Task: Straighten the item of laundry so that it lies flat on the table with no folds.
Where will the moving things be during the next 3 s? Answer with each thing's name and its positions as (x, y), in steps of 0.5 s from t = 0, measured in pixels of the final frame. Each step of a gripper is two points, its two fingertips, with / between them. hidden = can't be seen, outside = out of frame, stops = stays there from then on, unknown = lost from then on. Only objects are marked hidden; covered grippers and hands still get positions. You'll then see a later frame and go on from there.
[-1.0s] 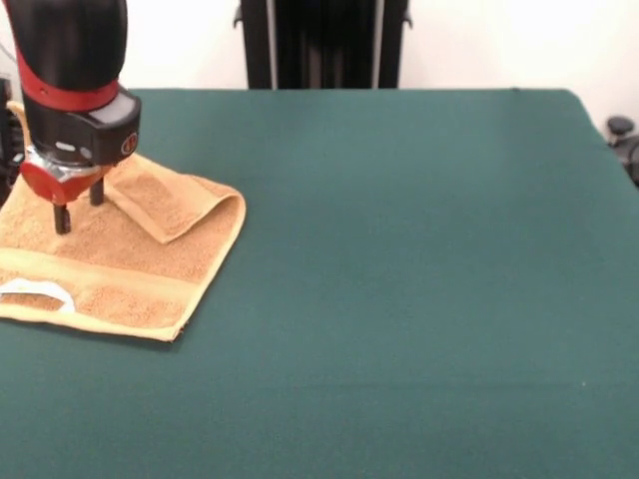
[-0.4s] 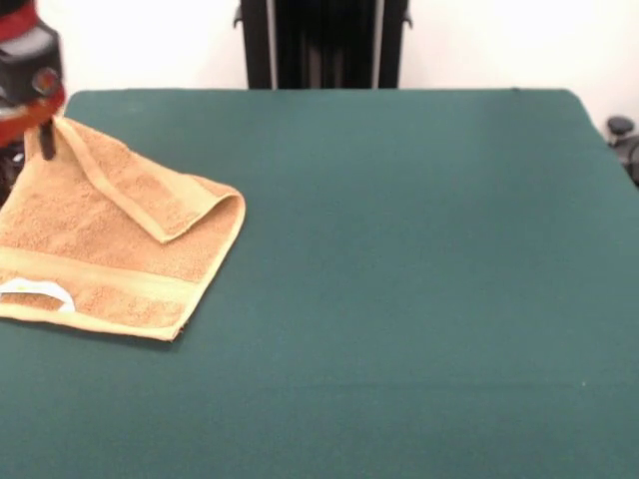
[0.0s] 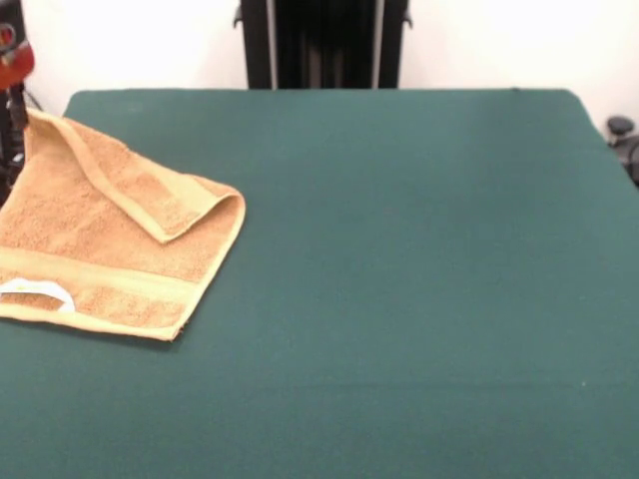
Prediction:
gripper: outside/(10, 122) outside/(6, 94) outside/(22, 84) (2, 98)/(34, 90) outside/(20, 65) outside/(10, 45) outside

